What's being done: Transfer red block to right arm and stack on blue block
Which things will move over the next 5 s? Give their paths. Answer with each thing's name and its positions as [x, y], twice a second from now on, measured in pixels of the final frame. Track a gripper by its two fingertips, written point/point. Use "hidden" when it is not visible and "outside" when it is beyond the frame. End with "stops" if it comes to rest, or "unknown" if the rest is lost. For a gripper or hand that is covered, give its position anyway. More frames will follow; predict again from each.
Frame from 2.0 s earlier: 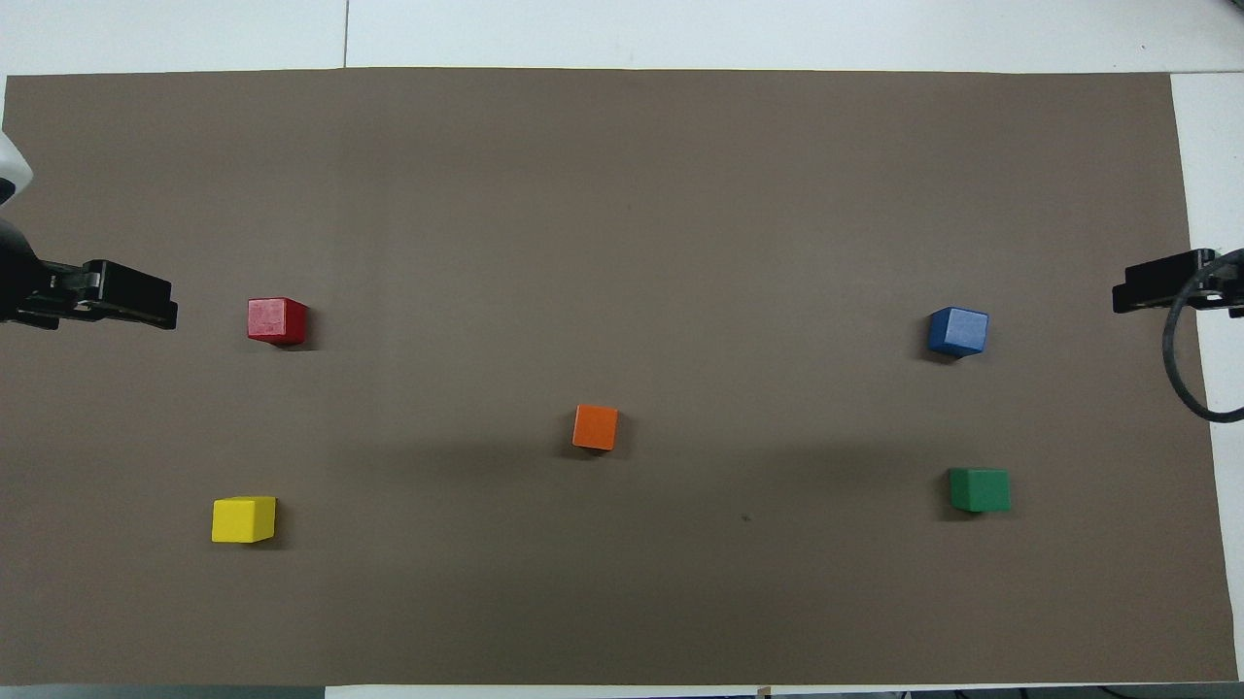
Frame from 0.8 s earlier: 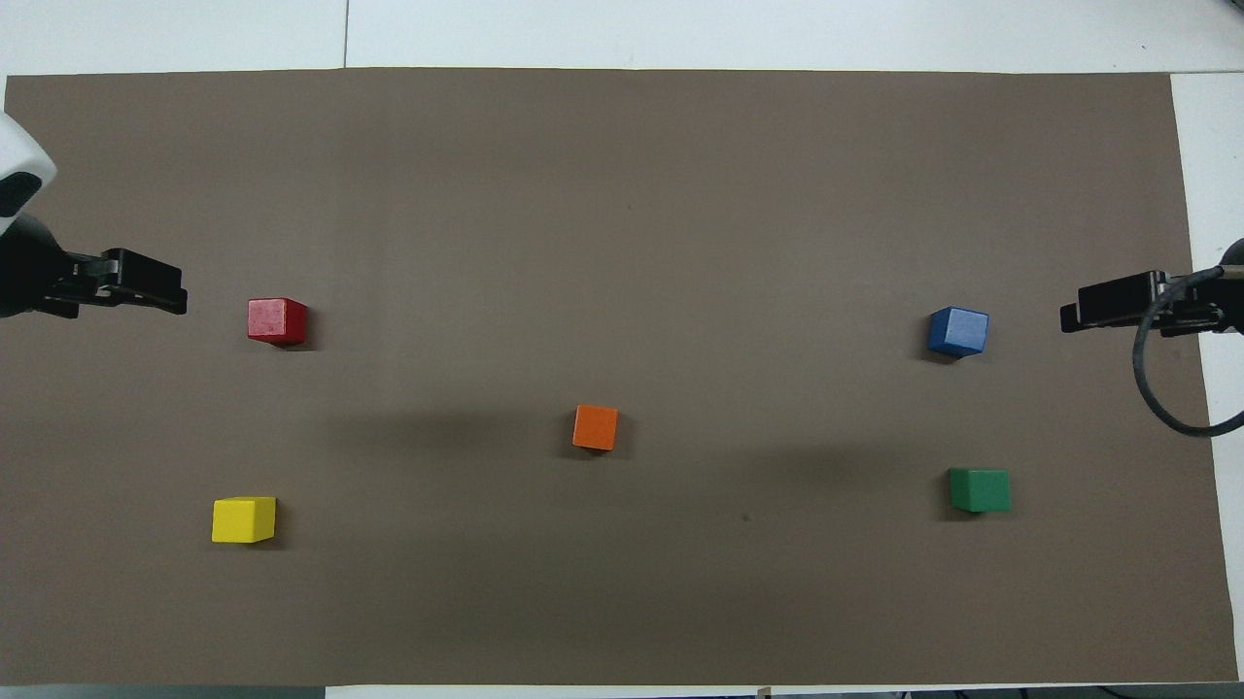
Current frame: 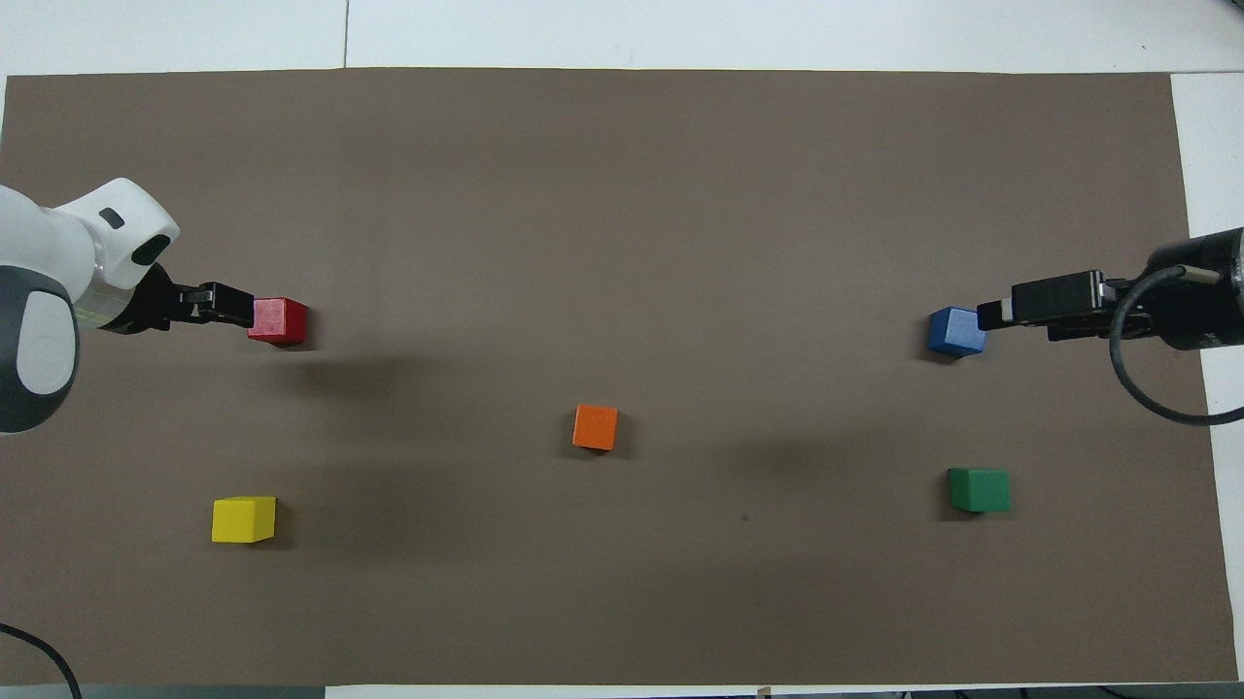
red block: [276, 320] [276, 320] [278, 320] [287, 328] [343, 374] [412, 425] [496, 444] [546, 458] [567, 473] [571, 469] [569, 449]
robot's left gripper: [258, 318]/[181, 321] [290, 320]/[219, 323] [307, 320]/[248, 321] [308, 321]/[271, 330] [363, 347]/[324, 382] [431, 389]/[416, 456] [540, 426]/[545, 494] [562, 429]/[574, 493] [578, 443]/[592, 507] [579, 440]/[595, 502] [537, 420]/[561, 535]
robot's right gripper: [1004, 334]/[955, 322] [904, 347]/[888, 333] [811, 369]/[825, 355] [701, 399]/[737, 387] [666, 431]/[729, 417] [610, 442]/[682, 421] [573, 437]/[637, 419] [527, 451]/[587, 433] [523, 452]/[566, 433] [519, 445]/[552, 425] [518, 417]/[550, 394]

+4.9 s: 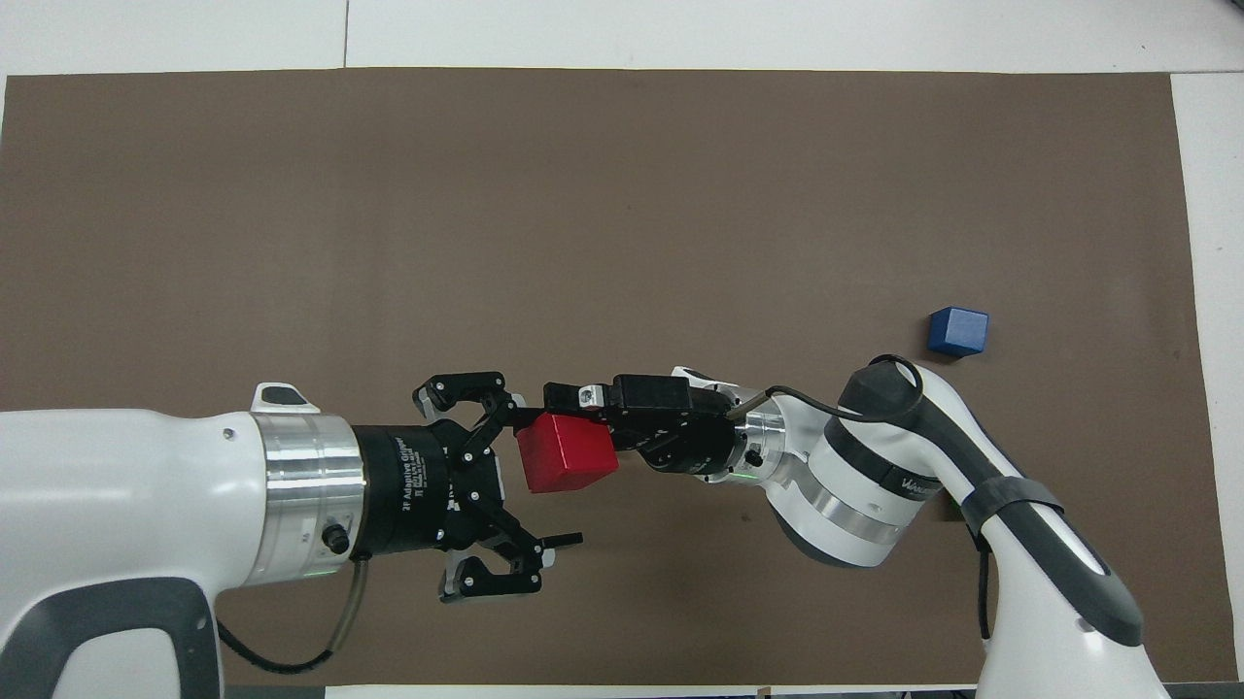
red block: [566, 450] [580, 443] [713, 410] [824, 383] [922, 357] [979, 336] [972, 311] [960, 305] [965, 314] [972, 320] [974, 320]
robot's left gripper: [560, 421]/[584, 528] [406, 423]/[414, 544] [221, 420]/[177, 521] [85, 456]/outside [66, 367]/outside [51, 364]/outside [64, 366]/outside [75, 352]/outside [97, 327]/outside [115, 328]/[2, 331] [122, 329]/[9, 331]
robot's right gripper: [514, 422]/[546, 399] [554, 404]/[577, 381] [670, 378]/[673, 356] [791, 366]/[770, 355] [934, 336]/[893, 336] [981, 302]/[935, 303] [983, 286]/[939, 286] [972, 286]/[930, 282] [981, 294]/[939, 290] [983, 305]/[941, 301] [984, 306]/[942, 300]

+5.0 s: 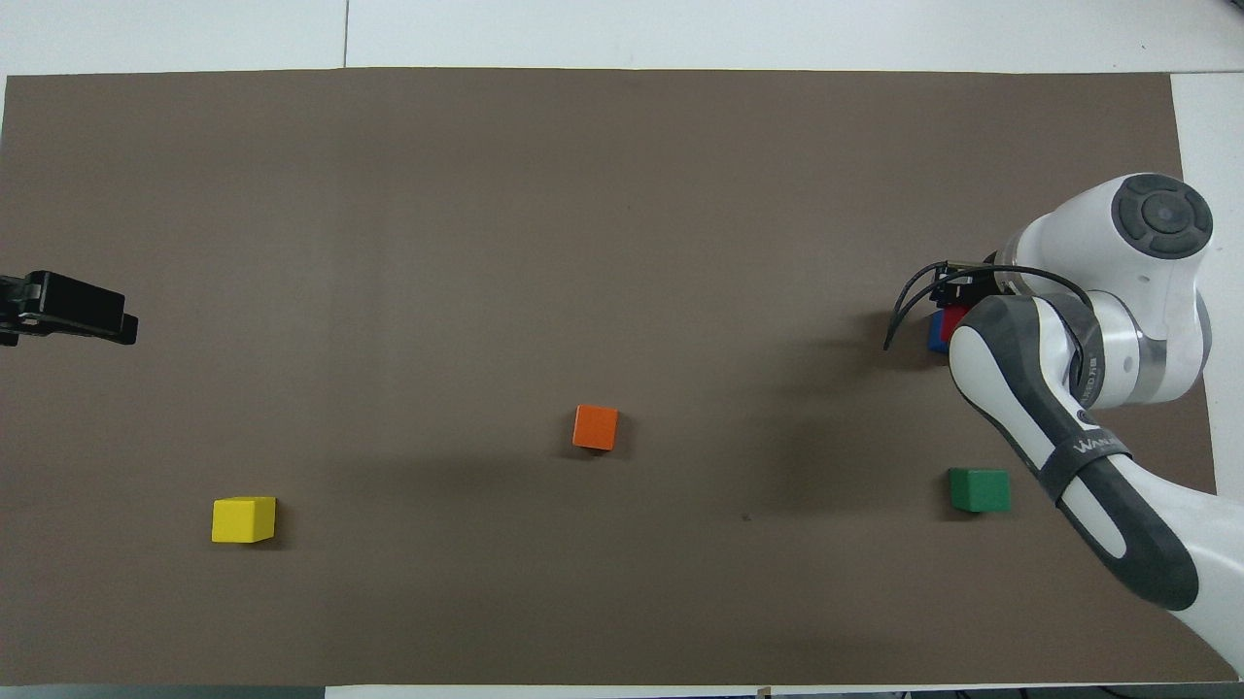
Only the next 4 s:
robot's left gripper: [122, 329]/[9, 331] [120, 329]/[7, 331] [118, 329]/[4, 331] [100, 332]/outside [41, 350]/outside outside outside stops
robot's right gripper: [984, 306]/[942, 300] [1001, 307]/[935, 296] [1030, 280]/[953, 268] [1125, 220]/[1030, 208] [1195, 275]/[1083, 268] [1233, 302]/[1119, 303] [1218, 261]/[1107, 262] [1215, 271]/[1104, 271] [1222, 271]/[1111, 270]

